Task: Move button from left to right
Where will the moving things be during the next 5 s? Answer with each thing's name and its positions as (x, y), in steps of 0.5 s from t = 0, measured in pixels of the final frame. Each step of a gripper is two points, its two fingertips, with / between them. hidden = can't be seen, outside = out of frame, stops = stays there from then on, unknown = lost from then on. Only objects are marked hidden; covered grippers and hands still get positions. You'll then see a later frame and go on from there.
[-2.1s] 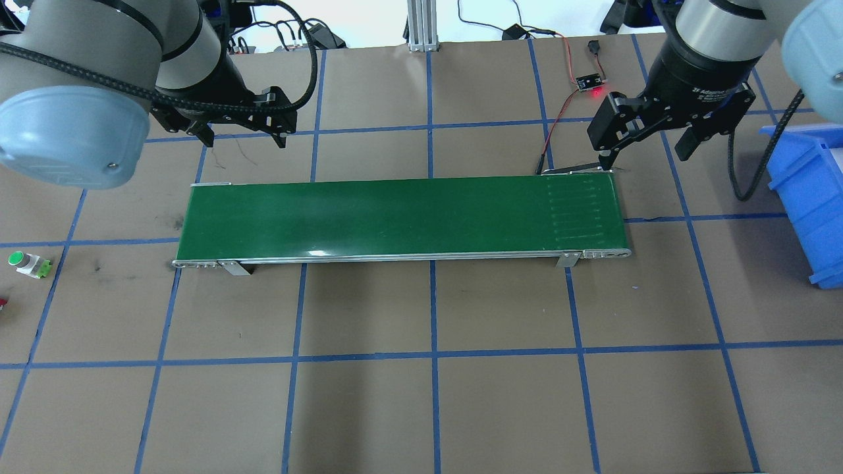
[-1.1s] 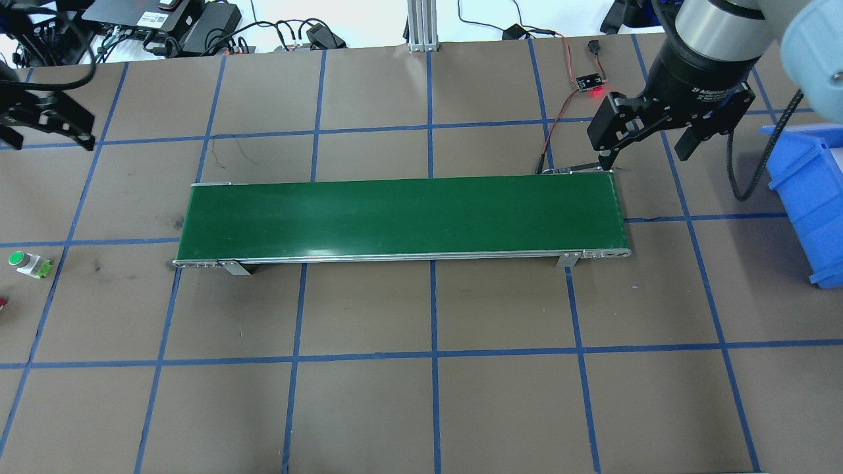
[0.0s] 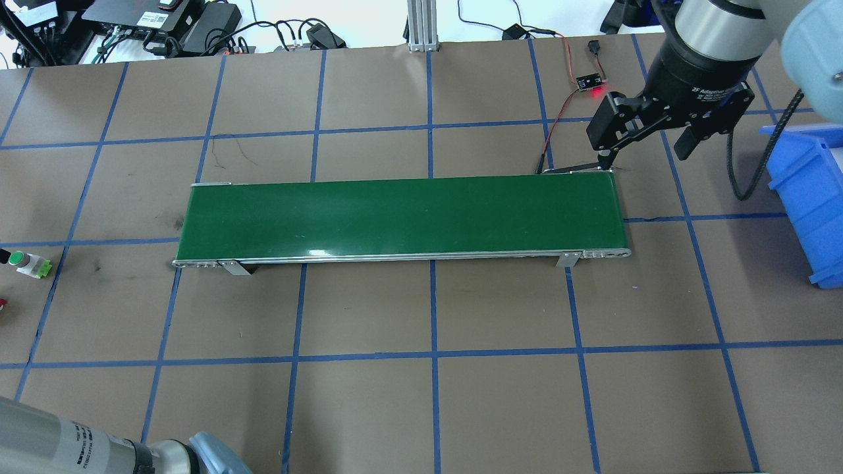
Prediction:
green push button: (32, 265) (32, 265) (32, 265) (32, 265) (32, 265) (30, 261) (10, 223) (31, 176) (59, 156) (124, 165) (176, 199)
left gripper: (0, 263)/(9, 258) (0, 270)/(24, 264) (0, 273)/(35, 268) (2, 274)/(43, 271) (7, 275)/(49, 274) (24, 274)/(42, 273) (5, 238)/(23, 238) (24, 191)/(45, 194) (51, 171)/(74, 174) (115, 180)/(137, 183) (168, 210)/(189, 213)

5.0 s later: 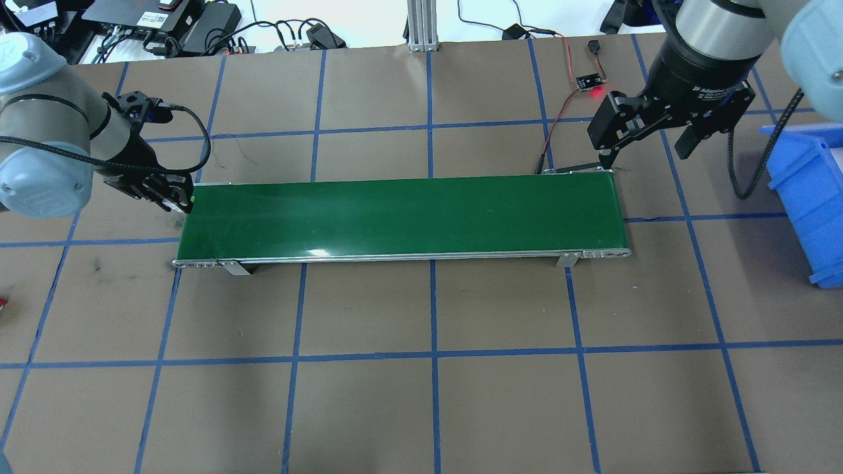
green push button: (175, 198) (186, 215) (187, 216) (193, 220) (218, 220) (250, 220) (278, 219) (307, 218) (337, 217) (367, 216) (395, 216)
left gripper: (167, 209)/(188, 212) (180, 226)/(199, 228) (182, 228)/(202, 229) (185, 231)/(204, 233) (164, 219)/(215, 220) (151, 219)/(217, 219) (137, 211)/(205, 211) (133, 210)/(200, 211) (127, 212)/(196, 213) (116, 215)/(186, 218) (113, 214)/(184, 217)
right gripper: (606, 167)/(682, 159) (606, 167)/(682, 159) (606, 167)/(682, 159) (606, 167)/(682, 158) (605, 165)/(682, 156) (583, 148)/(654, 139) (544, 171)/(606, 165) (521, 181)/(579, 182) (504, 176)/(561, 184) (497, 175)/(553, 185) (485, 172)/(541, 188)

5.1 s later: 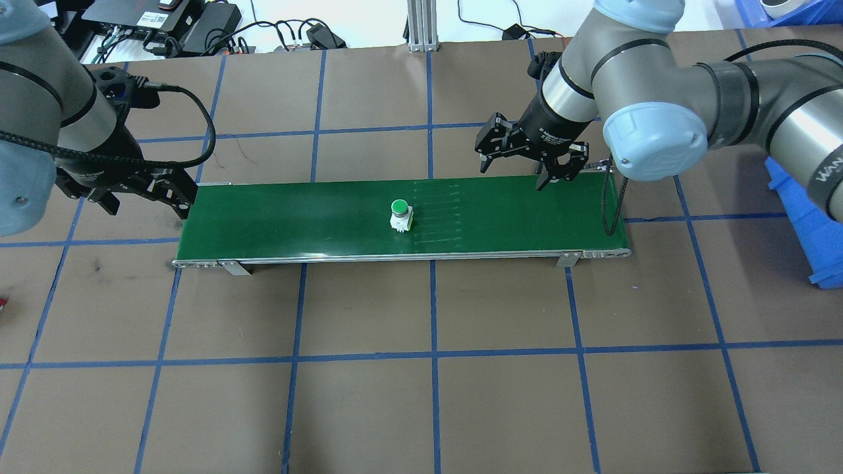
green push button: (400, 216) (433, 215) (465, 214) (496, 213) (527, 212) (550, 202) (621, 173) (776, 162) hidden hidden hidden
right gripper: (482, 171)/(539, 188) (460, 178)/(516, 196) (459, 188)/(514, 204) (474, 203)/(526, 212) (499, 217)/(546, 219) (538, 201)/(563, 202) (609, 172)/(636, 172) (761, 162)/(792, 158) outside outside outside

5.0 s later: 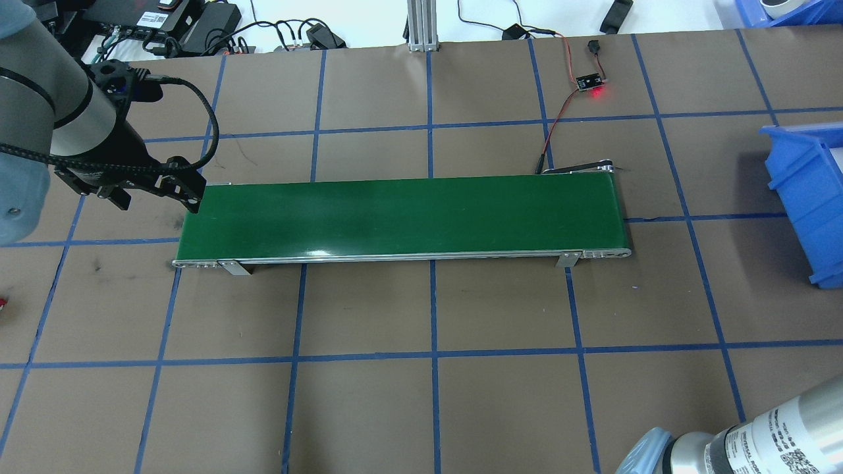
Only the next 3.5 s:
right gripper: outside outside outside outside (609, 149)/(689, 137) (572, 146)/(651, 136) stops

